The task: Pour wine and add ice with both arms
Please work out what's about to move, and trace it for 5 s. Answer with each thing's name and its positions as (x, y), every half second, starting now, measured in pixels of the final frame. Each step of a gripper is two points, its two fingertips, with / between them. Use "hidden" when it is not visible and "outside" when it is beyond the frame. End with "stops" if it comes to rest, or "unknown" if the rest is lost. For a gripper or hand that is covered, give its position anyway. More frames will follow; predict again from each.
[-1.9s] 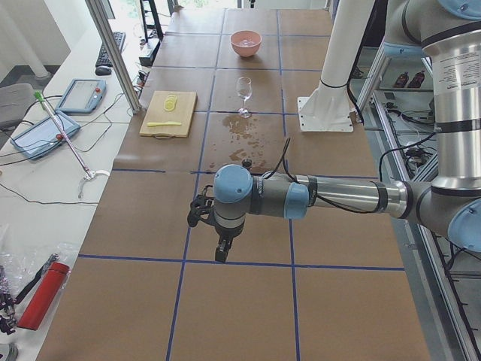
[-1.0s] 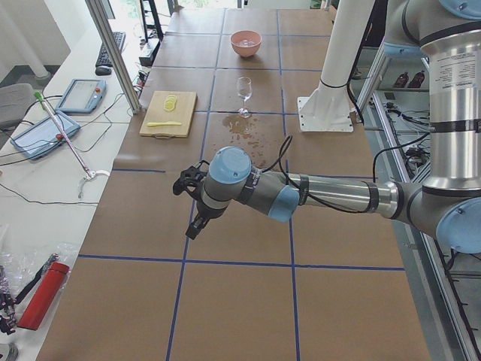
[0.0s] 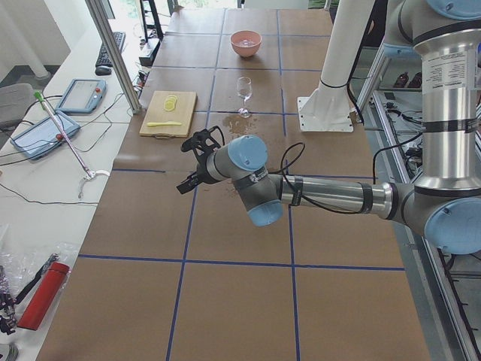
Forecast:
robot's left gripper: (181, 186)/(202, 171) (190, 164)/(205, 149) (209, 160)/(220, 144) (229, 162)/(236, 146) (238, 168)/(244, 153) (242, 172)/(247, 157) (243, 178)/(247, 162) (243, 177)/(247, 166) stops

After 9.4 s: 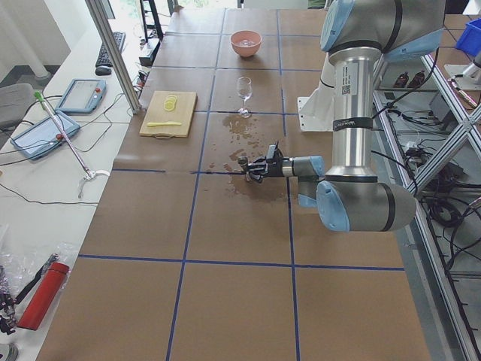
small metal jigger: (245, 168) (246, 156) (248, 144) (247, 122) (245, 96) (243, 91) (242, 87) (242, 84) (246, 84) stops
robot's left gripper: (242, 172)/(243, 168) (241, 166)/(243, 163) (242, 151)/(244, 148) (248, 121)/(251, 120) (244, 97)/(248, 96) (241, 94)/(245, 94) (239, 93)/(243, 92) (240, 90)/(244, 89) (244, 88)/(248, 88) stops

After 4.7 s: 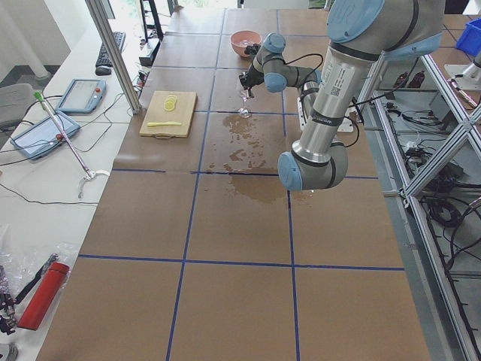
small metal jigger: (247, 85) (248, 86) (249, 87) (250, 86) (251, 86) (251, 86) (250, 86) (250, 85) (250, 83) (244, 83) (237, 83)
robot's left gripper: (245, 89)/(249, 89) (246, 92)/(250, 92) (248, 91)/(252, 91) (248, 89)/(252, 89) (249, 88)/(252, 88) (248, 87)/(252, 87) (245, 86)/(249, 86) (246, 86)/(250, 86) (246, 84)/(250, 84) (243, 81)/(247, 82) (231, 83)/(235, 83)

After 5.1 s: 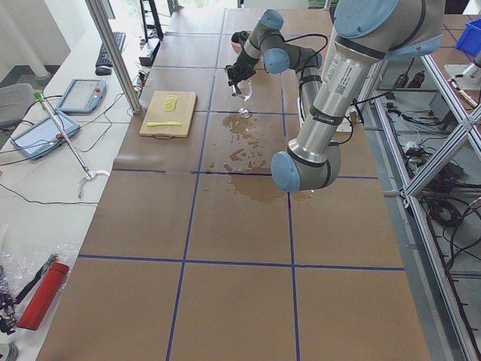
small metal jigger: (234, 83) (232, 106) (229, 129) (228, 150) (232, 156) (236, 162) (239, 167) (241, 168) (243, 169) stops
robot's left gripper: (230, 86)/(234, 86) (230, 103)/(234, 102) (224, 131)/(227, 129) (226, 156)/(228, 152) (236, 168)/(237, 164) (237, 170)/(239, 166) (237, 170)/(238, 166) (238, 173)/(239, 169) (239, 172)/(241, 169) stops

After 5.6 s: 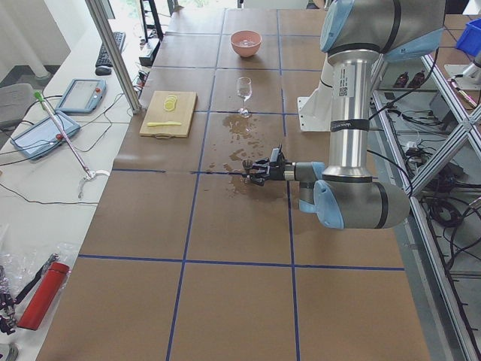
robot's left gripper: (242, 175)/(245, 168) (243, 177)/(247, 163) (242, 173)/(246, 157) (241, 165)/(247, 148) (236, 152)/(244, 138) (215, 149)/(226, 138) (186, 164)/(201, 156) (168, 188)/(186, 177) (171, 226)/(188, 207) (197, 262)/(204, 236) (219, 260)/(222, 233)

